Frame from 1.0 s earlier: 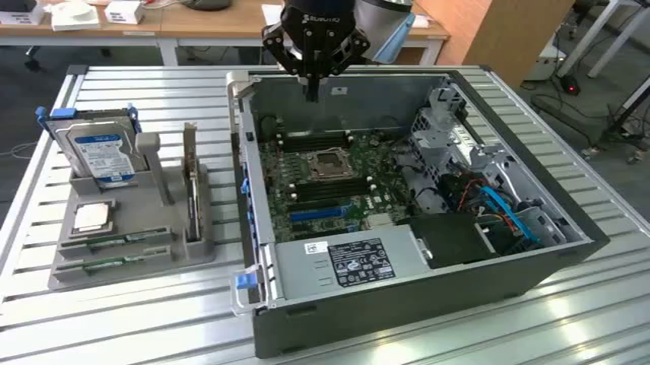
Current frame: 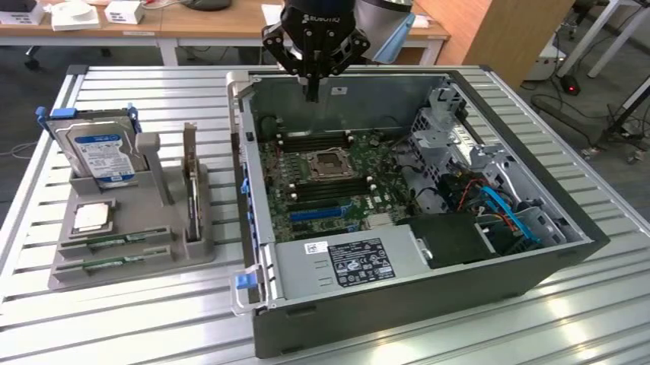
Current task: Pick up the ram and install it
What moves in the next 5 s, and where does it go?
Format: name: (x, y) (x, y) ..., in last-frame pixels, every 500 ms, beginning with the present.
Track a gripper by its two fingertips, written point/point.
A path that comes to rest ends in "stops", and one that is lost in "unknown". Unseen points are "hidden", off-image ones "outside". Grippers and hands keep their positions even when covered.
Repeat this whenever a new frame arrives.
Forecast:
gripper: (310, 97)/(310, 97) (309, 97)/(309, 97) (303, 98)/(303, 98) (295, 98)/(295, 98) (288, 98)/(288, 98) (281, 99)/(281, 99) (274, 99)/(274, 99) (266, 99)/(266, 99) (259, 99)/(259, 99) (251, 100)/(251, 100) (243, 100)/(243, 100)

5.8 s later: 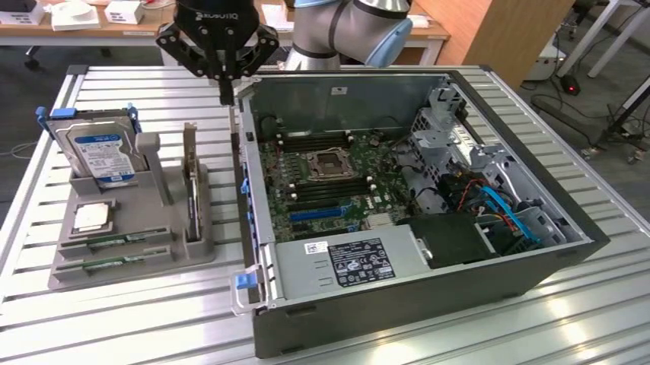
gripper: (228, 100)/(228, 100) (220, 101)/(220, 101) (211, 101)/(211, 101) (203, 101)/(203, 101) (194, 102)/(194, 102) (186, 102)/(186, 102) (178, 102)/(178, 102) (169, 102)/(169, 102) (159, 103)/(159, 103) (149, 103)/(149, 103) (141, 103)/(141, 103)

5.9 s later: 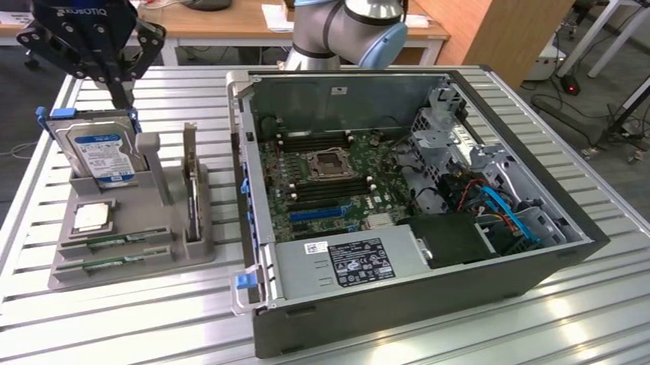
gripper: (128, 104)/(128, 104) (118, 104)/(118, 104) (110, 104)/(110, 104) (109, 104)/(109, 104) (109, 105)/(109, 105) (108, 108)/(108, 108) (107, 112)/(107, 112) (106, 115)/(106, 115) (105, 120)/(105, 120) stops

